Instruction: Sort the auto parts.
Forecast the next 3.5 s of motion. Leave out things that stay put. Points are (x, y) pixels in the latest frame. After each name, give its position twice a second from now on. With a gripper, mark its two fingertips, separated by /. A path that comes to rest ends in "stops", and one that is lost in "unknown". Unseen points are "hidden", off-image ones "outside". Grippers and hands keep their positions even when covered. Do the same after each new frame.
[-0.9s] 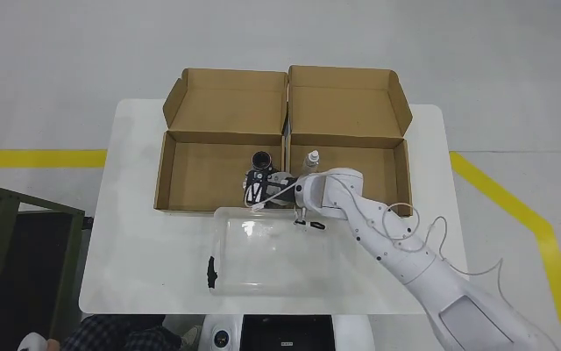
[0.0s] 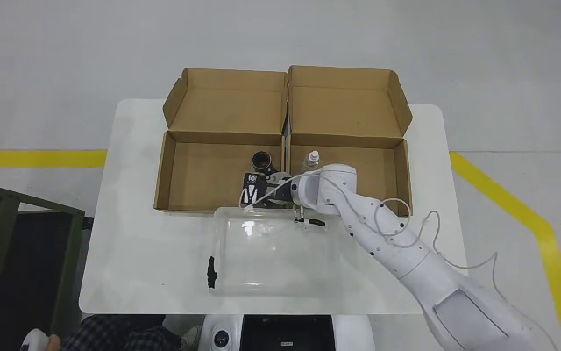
robot gripper: (252, 194)/(257, 180) (249, 194)/(258, 165) (246, 180)/(255, 152) (259, 187)/(271, 156) (316, 216)/(345, 174) (374, 223)/(427, 179) (380, 223)/(435, 180) (384, 224)/(441, 181)

